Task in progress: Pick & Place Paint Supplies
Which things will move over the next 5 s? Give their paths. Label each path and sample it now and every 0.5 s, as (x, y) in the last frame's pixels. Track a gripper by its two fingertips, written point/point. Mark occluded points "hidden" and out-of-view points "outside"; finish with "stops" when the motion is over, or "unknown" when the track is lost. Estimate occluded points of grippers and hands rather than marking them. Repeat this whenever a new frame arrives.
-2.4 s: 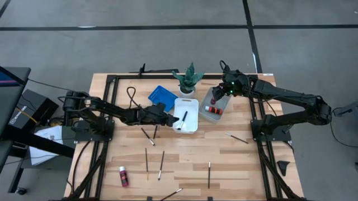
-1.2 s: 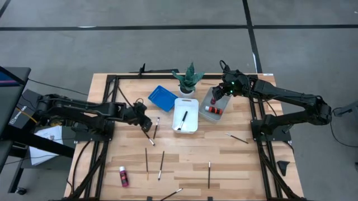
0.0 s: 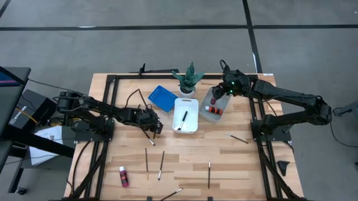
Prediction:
robot's left gripper: (155, 127)/(157, 127) (155, 128)/(157, 129) (153, 128)/(154, 128) (155, 125)/(155, 125) (157, 124)/(157, 124) (159, 122)/(162, 124) (162, 120)/(165, 122) (155, 113)/(158, 114) (156, 116)/(159, 117) stops
robot's right gripper: (213, 87)/(219, 84) (209, 89)/(215, 86) (203, 91)/(208, 88) stops

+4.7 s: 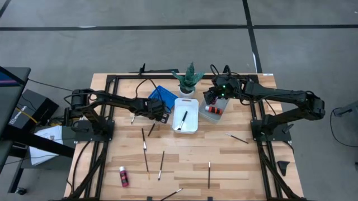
black paintbrush: (153, 126) (153, 126) (153, 126) (150, 125) (159, 126) (178, 116) (183, 117) (187, 119) (191, 120) (194, 121) (194, 121)
robot's left gripper: (156, 115)/(159, 116) (157, 115)/(160, 116) (155, 115)/(158, 117) (157, 117)/(157, 117) (169, 115)/(169, 115) (184, 104)/(184, 104) (187, 104)/(187, 104) (186, 104)/(187, 104) (187, 99)/(189, 100) (178, 109)/(178, 112) (155, 144)/(154, 148)

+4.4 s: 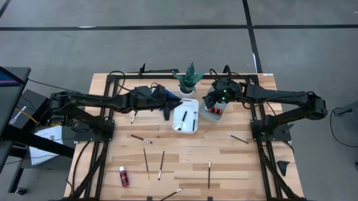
robot's left gripper: (182, 101)/(183, 104) (155, 142)/(154, 146) (157, 145)/(156, 149) (150, 145)/(150, 148) (153, 140)/(152, 143) (152, 142)/(151, 145) (154, 143)/(153, 146) (154, 143)/(153, 146) (153, 142)/(152, 146) (151, 142)/(150, 145) (148, 140)/(147, 144)

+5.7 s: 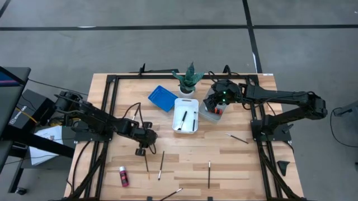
dark paintbrush with silver ferrule: (141, 138) (141, 139) (140, 142) (141, 143) (146, 140) (155, 131) (163, 120) (175, 115) (182, 111) stops
robot's left gripper: (152, 141)/(152, 144) (152, 142)/(151, 145) (152, 144)/(152, 144) (152, 144)/(152, 144) (157, 136)/(157, 136) (166, 123)/(166, 123) (170, 109)/(170, 109) (176, 101)/(176, 101) (187, 98)/(187, 98) stops

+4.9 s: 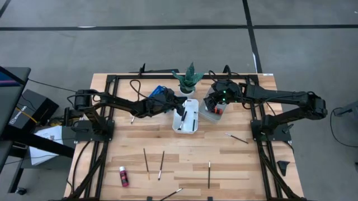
robot's left gripper: (187, 98)/(187, 98) (186, 97)/(187, 98) (186, 97)/(188, 98) (186, 97)/(188, 98) (187, 100)/(188, 101) (188, 108)/(189, 109) (189, 113)/(190, 115) stops
robot's right gripper: (204, 99)/(209, 95) (204, 99)/(209, 95) (204, 99)/(209, 95) (204, 99)/(209, 95) (204, 99)/(209, 95) (204, 99)/(209, 95) (208, 109)/(213, 104) (221, 126)/(226, 121) (227, 127)/(233, 123) (225, 132)/(229, 126) (223, 136)/(226, 129)

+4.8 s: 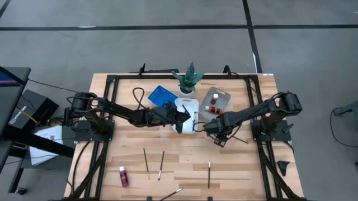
white-tipped paintbrush: (237, 138) (237, 138) (237, 138) (237, 138) (234, 139) (229, 143) (223, 147) (213, 136) (199, 125) (190, 120) (187, 118)
robot's right gripper: (223, 136)/(226, 129) (227, 136)/(230, 129) (224, 136)/(228, 130) (223, 138)/(226, 132) (223, 136)/(224, 134) (222, 136)/(222, 136) (214, 138)/(214, 138) (208, 122)/(208, 122) (191, 112)/(191, 112) (182, 107)/(182, 107) (179, 106)/(179, 106)

